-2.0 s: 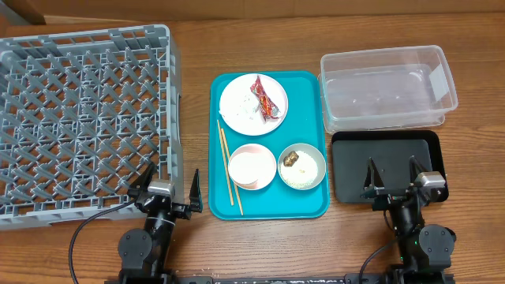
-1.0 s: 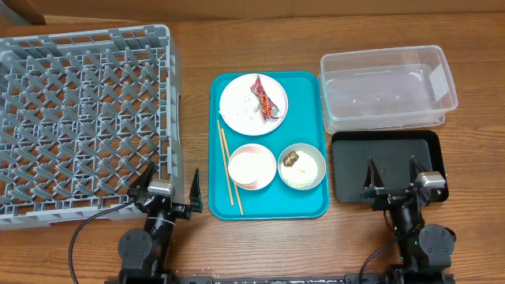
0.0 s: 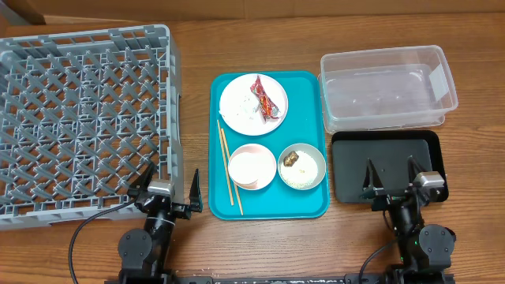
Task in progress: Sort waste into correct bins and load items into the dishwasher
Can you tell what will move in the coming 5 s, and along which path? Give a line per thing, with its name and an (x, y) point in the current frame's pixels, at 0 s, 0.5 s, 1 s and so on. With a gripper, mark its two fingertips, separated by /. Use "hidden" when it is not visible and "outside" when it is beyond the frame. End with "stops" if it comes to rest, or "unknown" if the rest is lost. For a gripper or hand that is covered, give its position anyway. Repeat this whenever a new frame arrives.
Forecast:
red wrapper: (264, 99) (264, 99) (264, 99) (264, 99) (264, 99) (266, 91) (271, 71) (276, 50) (324, 84) (352, 104) hidden
robot's left gripper: (154, 164)/(195, 170) (151, 176)/(192, 178) (148, 174)/(190, 175) (152, 178)/(193, 177) (139, 179)/(179, 170) stops
robot's right gripper: (369, 160)/(408, 158) (365, 166)/(403, 166) (361, 137)/(400, 140) (339, 109)/(377, 111) (274, 76)/(308, 62) (256, 105)/(280, 97) (268, 115)/(270, 114) (296, 82)/(296, 82) (350, 90)/(363, 94) (301, 62)/(327, 66) (236, 99)/(265, 93)

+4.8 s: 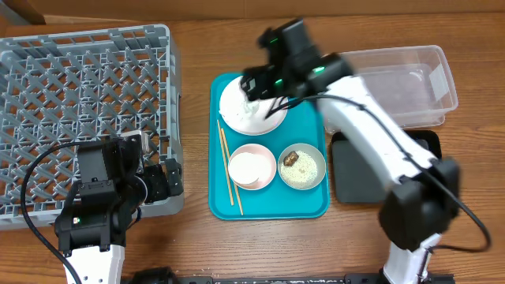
crumpled white napkin: (249, 106) hidden hidden (328, 72) (362, 103) stops
robot's right gripper: (244, 86)/(273, 81) (241, 106)/(262, 104) (273, 109)/(273, 109) (356, 79)/(357, 80) (350, 81)/(387, 91) (337, 110)/(374, 115) (293, 174)/(320, 167) (285, 189)/(301, 180) (285, 192)/(297, 184) (289, 197)/(299, 191) (291, 193)/(292, 192)

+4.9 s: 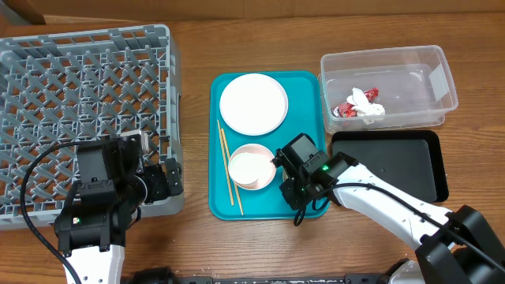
grey bowl: (301, 166) hidden (351, 153) (364, 163) (376, 147) (374, 145) (372, 143) (372, 143) (367, 143) (367, 159) (337, 138)
white rice: hidden hidden hidden (370, 170) (383, 177) stops
brown food scrap: hidden hidden hidden (370, 163) hidden hidden (388, 190) stops
robot's right gripper: (290, 194)/(292, 193) (291, 177)/(292, 177) (336, 143)/(336, 143) (361, 150)/(362, 150) (383, 136)/(383, 136) (384, 136)/(384, 136) (387, 129)/(387, 130) (387, 129)/(387, 129) (379, 136)/(379, 136) (373, 148)/(373, 148) (362, 151)/(363, 151)

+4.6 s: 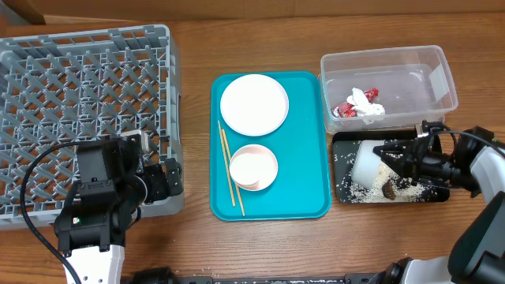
grey bowl: (368, 163) (329, 132) (291, 101) (262, 92) (253, 110) stops
robot's right gripper: (373, 152)/(373, 152) (354, 155)/(354, 155) (303, 109)/(303, 109) (248, 105)/(249, 105) (252, 128)/(263, 121) (255, 151)/(267, 144) (260, 165)/(273, 161) (260, 166)/(274, 161) (260, 166)/(273, 161) (257, 169)/(268, 164) (259, 170)/(265, 169)

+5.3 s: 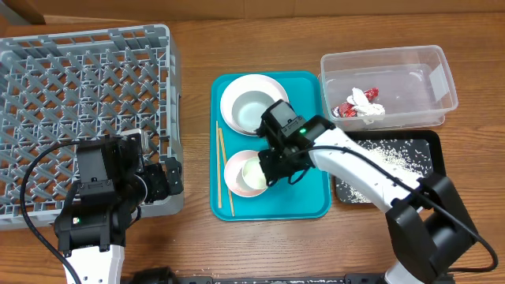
white cup: (257, 173) (259, 153) (260, 133) (260, 128) (259, 126) (258, 125) (244, 128) (159, 147) (107, 160) (102, 162) (102, 163)
robot's left gripper: (138, 175)/(179, 166) (166, 154)/(201, 154) (225, 112)/(241, 126) (256, 119)/(260, 143) (260, 126)/(261, 142) (260, 124)/(262, 141) (240, 122)/(251, 131) (143, 157)/(165, 147) (84, 166)/(107, 152) (84, 174)/(121, 153) (158, 131)/(198, 127)
robot's right gripper: (266, 172)/(266, 172) (297, 122)/(297, 122) (272, 130)/(272, 130) (267, 126)/(267, 125) (267, 126)/(267, 126) (268, 129)/(269, 129) (323, 118)/(327, 119) (378, 134)/(384, 135) (387, 135)/(393, 137) (387, 136)/(393, 137) (374, 133)/(405, 142)

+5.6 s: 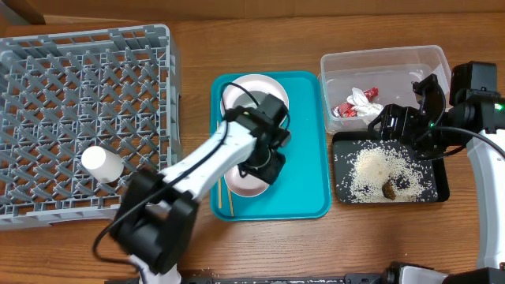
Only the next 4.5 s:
pink bowl: (248, 174) (247, 154) (215, 131) (162, 104) (145, 96) (130, 103) (124, 115) (137, 126) (142, 132) (141, 134)
robot's left gripper: (259, 171)/(274, 178) (268, 172)/(268, 172) (212, 108)/(212, 108) (153, 92)/(153, 92) (148, 95)/(148, 95) (134, 104)/(135, 103) (126, 130)/(140, 115) (118, 117)/(146, 109) (126, 118)/(158, 111) (130, 124)/(170, 116)

